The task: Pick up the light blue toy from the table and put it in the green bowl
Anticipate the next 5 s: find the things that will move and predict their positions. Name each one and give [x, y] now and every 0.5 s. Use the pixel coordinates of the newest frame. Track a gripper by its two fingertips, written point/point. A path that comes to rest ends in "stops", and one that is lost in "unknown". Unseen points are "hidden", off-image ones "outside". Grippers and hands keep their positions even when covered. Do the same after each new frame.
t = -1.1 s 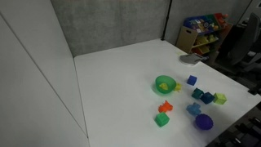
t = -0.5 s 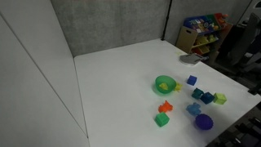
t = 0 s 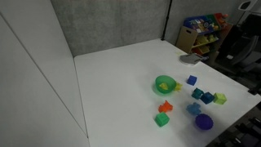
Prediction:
gripper: [230, 60]/[225, 64] [211, 65]/[205, 70] [203, 74]/[195, 81] [207, 83]/[198, 89] [205, 88]/[194, 92] [205, 89]/[194, 93] [204, 93]/[191, 95] [202, 98]/[190, 99] [199, 105]/[187, 105] [201, 111]/[188, 111] [196, 110]/[188, 110]

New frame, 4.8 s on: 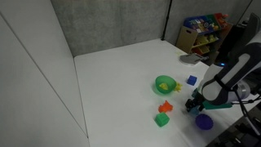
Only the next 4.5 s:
light blue toy: [194, 109] [190, 105] [185, 92] [176, 78] [169, 84] [166, 84] stops
gripper: [200, 111]/[188, 111] [193, 108]/[185, 108] [187, 94]/[181, 95] [179, 80]/[172, 81] [176, 70]/[167, 72] [176, 64]/[165, 66] [187, 57]/[175, 58] [213, 54]/[201, 57] [251, 42]/[239, 45] outside

